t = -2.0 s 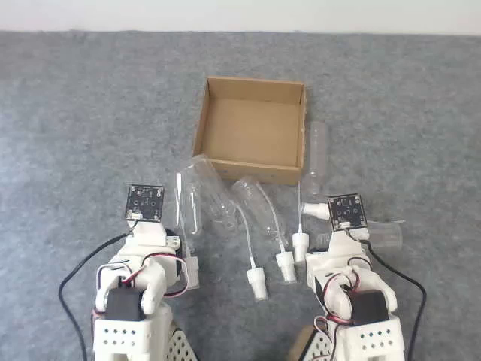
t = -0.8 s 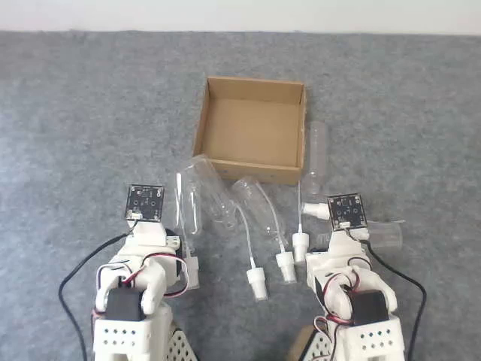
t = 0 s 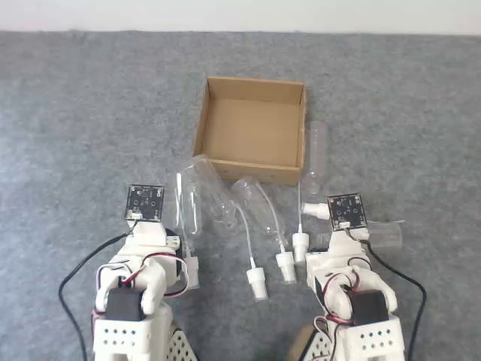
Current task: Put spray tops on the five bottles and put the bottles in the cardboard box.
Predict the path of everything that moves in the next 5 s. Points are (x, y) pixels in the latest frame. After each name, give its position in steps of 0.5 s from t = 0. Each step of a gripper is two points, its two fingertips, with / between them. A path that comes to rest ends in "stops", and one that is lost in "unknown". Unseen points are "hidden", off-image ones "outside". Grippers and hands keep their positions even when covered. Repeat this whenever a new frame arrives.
left gripper: (154, 227)/(162, 227) (154, 224)/(163, 224) (153, 222)/(164, 222) (150, 219)/(162, 219) (136, 216)/(148, 216) (123, 211)/(157, 209) (120, 211)/(161, 206) stops
right gripper: (331, 238)/(338, 236) (331, 238)/(338, 236) (331, 238)/(338, 236) (331, 236)/(342, 235) (334, 230)/(364, 227) (342, 203)/(374, 205) (339, 187)/(374, 190) (336, 192)/(370, 189) (336, 224)/(364, 203) (340, 247)/(357, 214) (340, 254)/(352, 221)

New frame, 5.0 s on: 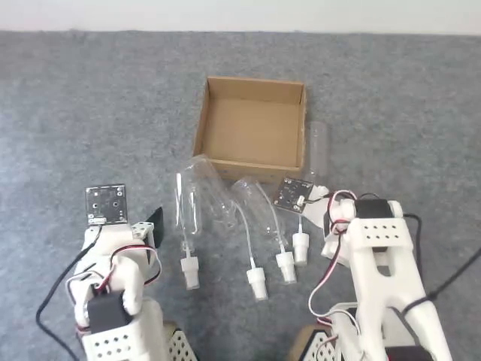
right gripper: (340, 254)/(352, 221) (341, 253)/(358, 223) (342, 252)/(364, 226) (344, 248)/(374, 229) (347, 242)/(374, 223) (348, 248)/(369, 220) (353, 249)/(373, 222) (352, 251)/(373, 224) (351, 253)/(372, 227) (347, 251)/(369, 227) (330, 234)/(357, 215)

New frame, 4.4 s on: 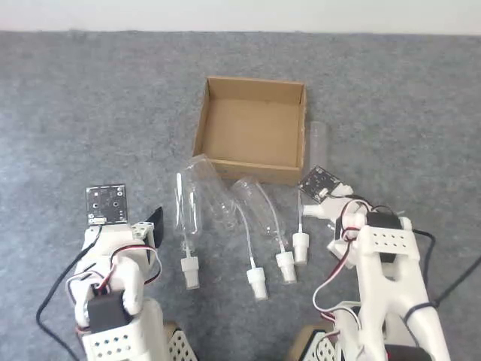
clear plastic bottle: hidden hidden hidden (316, 194) (310, 191) (313, 188) (337, 183) (373, 178) (388, 175) stops
left gripper: (120, 211)/(162, 206) (120, 211)/(162, 206) (120, 211)/(162, 206) (120, 211)/(162, 206) (120, 210)/(162, 205) (120, 209)/(164, 203) (137, 210)/(184, 208) (182, 217)/(225, 226) (216, 233)/(254, 250) (229, 248)/(262, 270) (225, 251)/(255, 275)
right gripper: (350, 254)/(372, 229) (333, 238)/(359, 217) (316, 221)/(346, 205) (299, 205)/(334, 193) (289, 191)/(326, 181) (290, 179)/(328, 172) (315, 170)/(353, 169) (353, 160)/(391, 170) (369, 155)/(407, 170) stops

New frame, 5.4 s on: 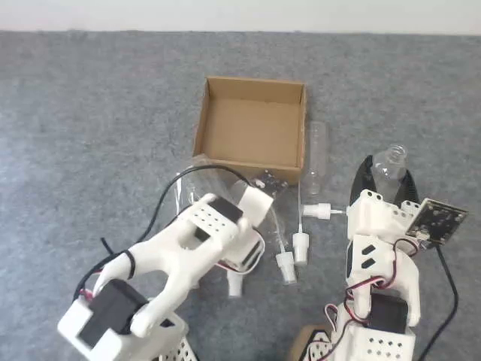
white spray top with curved tube: (237, 257) (221, 258) (221, 258) (215, 264) (212, 266) (210, 265) (201, 256) (191, 247) (146, 243) (101, 239) (82, 240)
white spray top with straight tube: (186, 245) (186, 245) (186, 245) (186, 247) (186, 247) (186, 247) (182, 248) (179, 248) stops
left gripper: (216, 248)/(240, 266) (205, 242)/(232, 257) (202, 243)/(233, 262) (201, 256)/(219, 272) (203, 261)/(215, 275) (204, 267)/(212, 275) (198, 250)/(206, 256) (193, 232)/(201, 238) (137, 220)/(145, 224) (80, 207)/(89, 210) (49, 222)/(69, 221)

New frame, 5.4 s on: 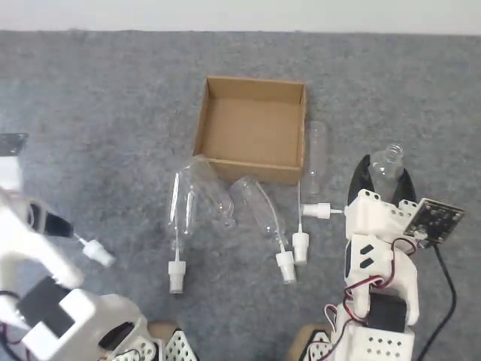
clear plastic bottle: (386, 174) (385, 174) (385, 175) (376, 174) stops
white spray top with curved tube: (79, 238) (79, 238) (79, 238) (81, 238) (86, 236) (92, 234) (95, 237) (98, 239) (98, 240) (99, 238) (100, 235)
left gripper: (32, 242)/(74, 234) (34, 241)/(50, 258) (66, 232)/(64, 266) (88, 233)/(95, 267) (93, 229)/(103, 257) (95, 225)/(106, 244) (99, 228)/(115, 251) (103, 232)/(124, 258) (106, 233)/(117, 253) (106, 231)/(114, 249) (105, 229)/(113, 245)
right gripper: (368, 154)/(405, 168) (367, 155)/(404, 169) (367, 156)/(404, 170) (358, 156)/(395, 167) stops

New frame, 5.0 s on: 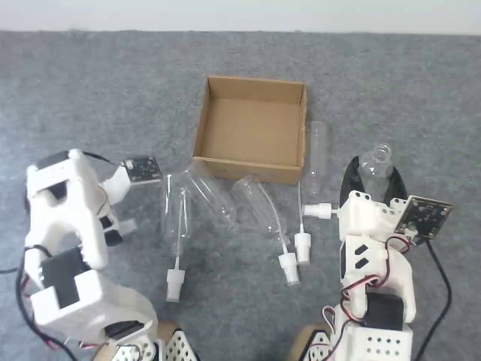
clear plastic bottle: (375, 174) (365, 175) (360, 176) (337, 180) (329, 181) (317, 184) (291, 193) (263, 207) (244, 222) (240, 224) (240, 224)
white spray top with curved tube: (100, 235) (91, 223) (87, 203) hidden (113, 159) (131, 139) (145, 120) (156, 118) (165, 135) (177, 142) (179, 147)
left gripper: (105, 229)/(113, 245) (99, 211)/(107, 226) (92, 197)/(104, 210) (86, 169)/(102, 175) (104, 143)/(121, 144) (118, 113)/(138, 112) (125, 94)/(145, 88) (132, 93)/(151, 82) (140, 112)/(159, 100) (154, 121)/(174, 111) (159, 126)/(177, 117)
right gripper: (357, 156)/(395, 167) (346, 157)/(384, 166) (340, 158)/(377, 165) (316, 165)/(353, 165) (308, 167)/(345, 165) (294, 170)/(332, 165) (265, 181)/(301, 170) (235, 198)/(269, 181) (214, 218)/(245, 195) (211, 221)/(241, 198) (211, 221)/(241, 198)

